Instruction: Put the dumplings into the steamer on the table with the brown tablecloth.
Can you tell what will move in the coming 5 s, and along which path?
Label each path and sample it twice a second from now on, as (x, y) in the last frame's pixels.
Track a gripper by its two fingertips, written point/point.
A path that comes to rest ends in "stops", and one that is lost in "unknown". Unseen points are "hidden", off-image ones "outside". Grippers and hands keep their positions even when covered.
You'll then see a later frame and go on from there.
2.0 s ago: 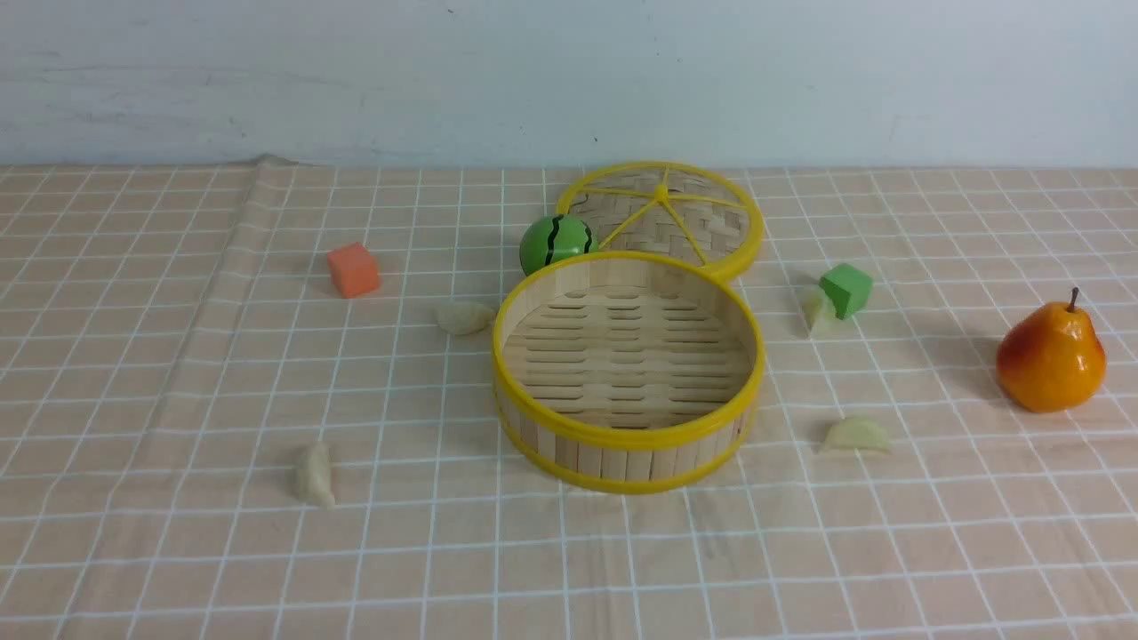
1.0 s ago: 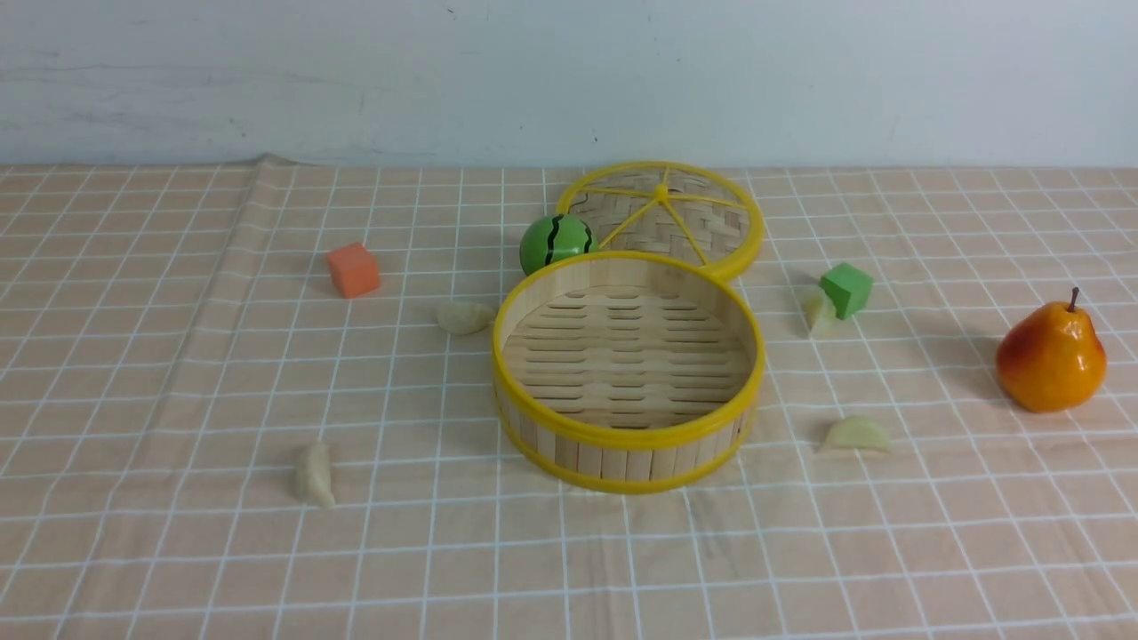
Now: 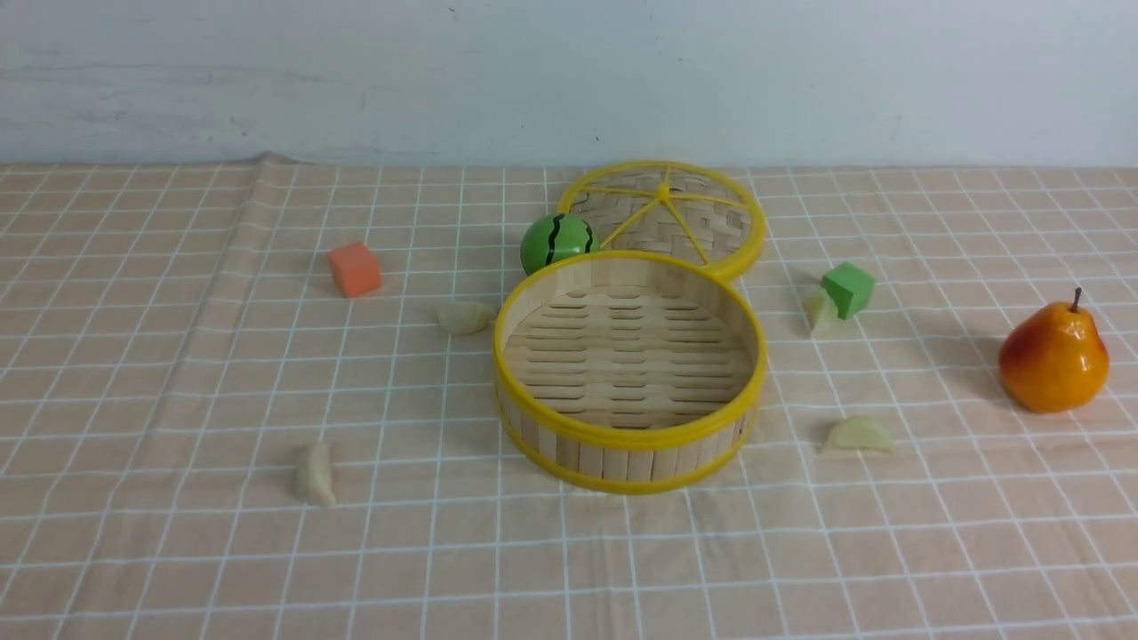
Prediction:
white dumpling: (316, 475) (316, 475) (316, 475) (315, 478) hidden hidden hidden (580, 332) stops
white dumpling: (464, 316) (464, 316) (464, 316) (464, 316) (464, 316) (464, 316) (463, 315) (463, 313) (459, 313) (476, 319) (553, 321)
robot's left gripper: outside outside (282, 464)/(283, 464) (286, 464)/(341, 456) (410, 385)/(440, 383) (577, 327)/(608, 329) (490, 165)/(555, 161) (442, 321)/(493, 300) (445, 307)/(487, 290) (447, 321)/(485, 308) (501, 239)/(525, 236)
robot's right gripper: outside outside (1058, 481)/(1061, 480) (989, 511)/(992, 510) (977, 497)/(982, 495) (972, 489)/(980, 487) (971, 490)/(981, 488) stops

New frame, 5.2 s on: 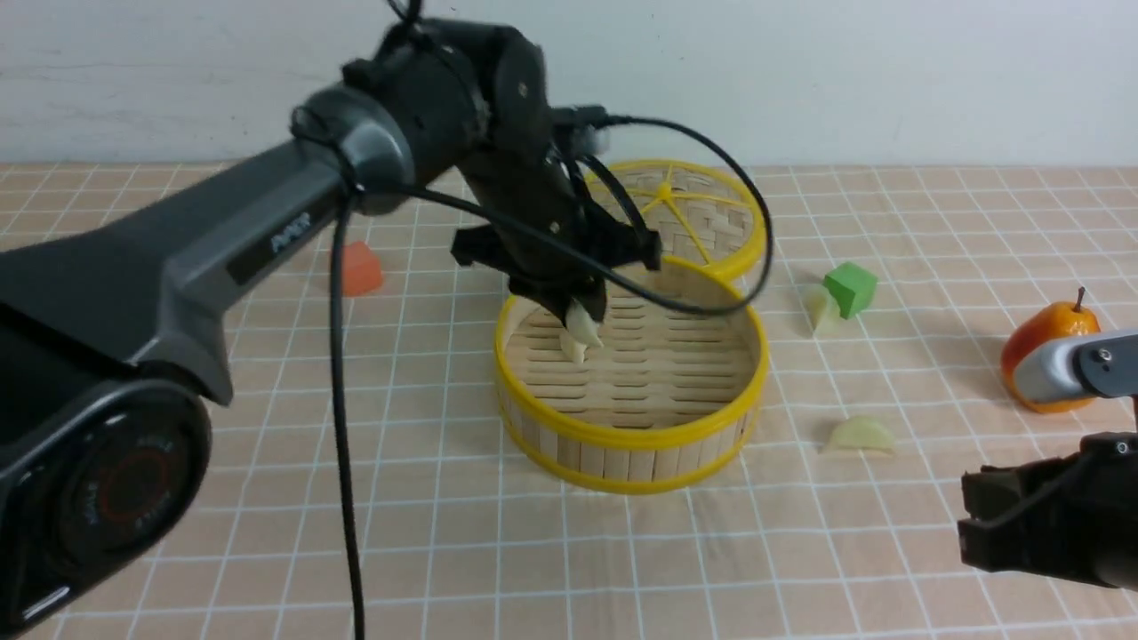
white dumpling: (583, 322) (578, 398) stops
pale green dumpling: (818, 311) (818, 311) (818, 311) (818, 311) (818, 311) (820, 313) (824, 316) (821, 295) (685, 317) (645, 324) (644, 324)
robot's left gripper: (577, 298)/(603, 298) (577, 388)/(610, 396) (504, 205)/(576, 216) (108, 141)/(159, 154) (85, 520)/(126, 530) (168, 553)/(168, 553) (177, 549)/(177, 549) (197, 537)/(197, 537) (140, 508)/(140, 508) (90, 504)/(90, 504) (90, 506)/(93, 508)
robot's right gripper: (962, 492)/(979, 488) (960, 498)/(979, 495) (963, 519)/(983, 514) (946, 481)/(968, 480) (899, 445)/(927, 439) (812, 295)/(860, 293) (798, 306)/(840, 311) (813, 302)/(836, 303) (632, 285)/(653, 278) (631, 302)/(689, 286) (824, 370)/(872, 339)

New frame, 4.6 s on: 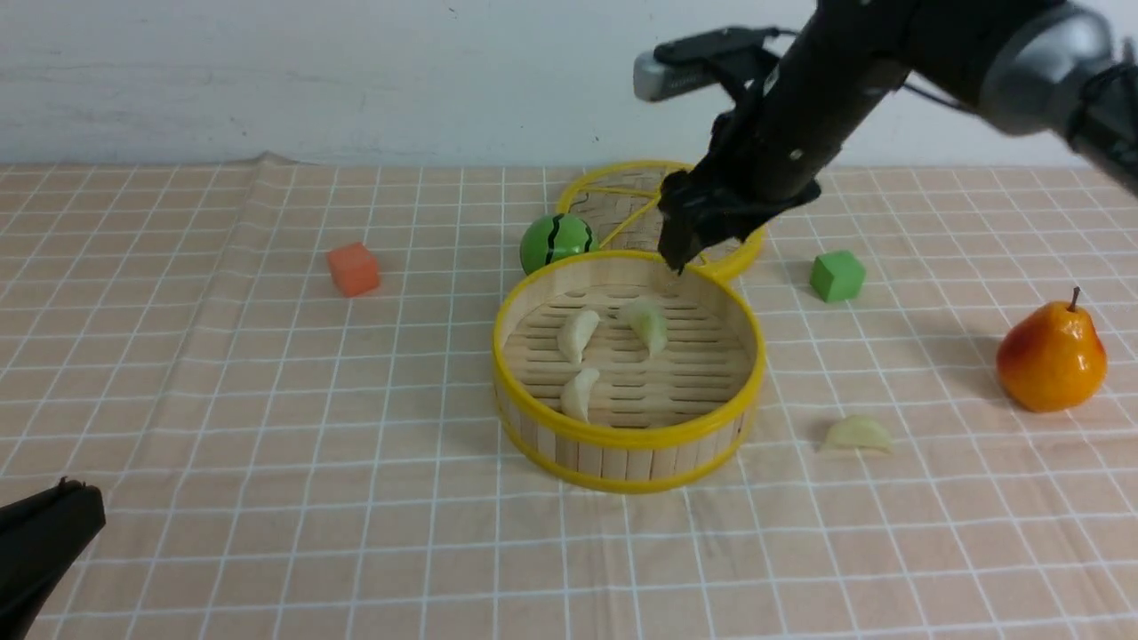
pale green dumpling: (859, 434) (859, 434) (860, 434) (851, 434) (848, 435) (857, 437) (742, 316) (679, 367) (653, 387) stops
robot's left gripper: (89, 504)/(90, 505) (90, 506)/(93, 508) (80, 518)/(84, 520) (78, 518)/(85, 521) (77, 518)/(85, 521) (77, 518)/(86, 522) (76, 518)/(86, 522) (74, 518)/(86, 523) (70, 522)/(84, 527) (64, 516)/(80, 523) (57, 511)/(76, 518)
robot's right gripper: (664, 260)/(724, 235) (852, 415)/(899, 386) (829, 456)/(870, 436) (857, 408)/(863, 405) (853, 387)/(869, 381) (835, 439)/(863, 433) (725, 315)/(752, 311) (638, 390)/(666, 375) (788, 204)/(812, 187) outside outside

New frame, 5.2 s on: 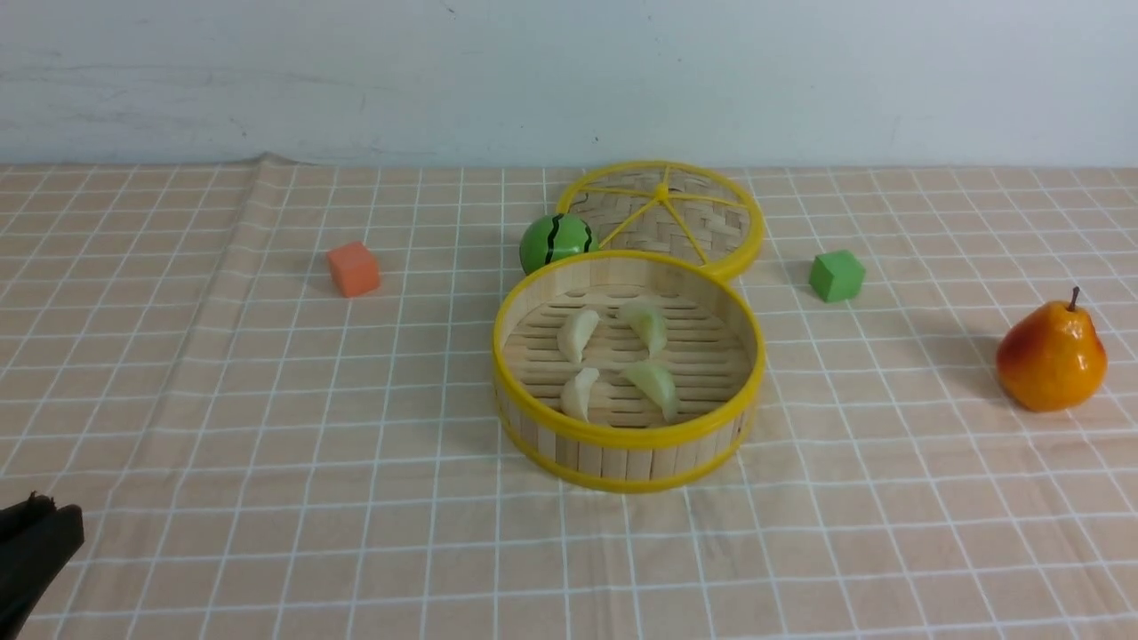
robot's left gripper: (52, 515)/(72, 523) (48, 518)/(70, 526) (42, 522)/(67, 531) (39, 522)/(68, 533) (34, 524)/(66, 535) outside outside outside stops

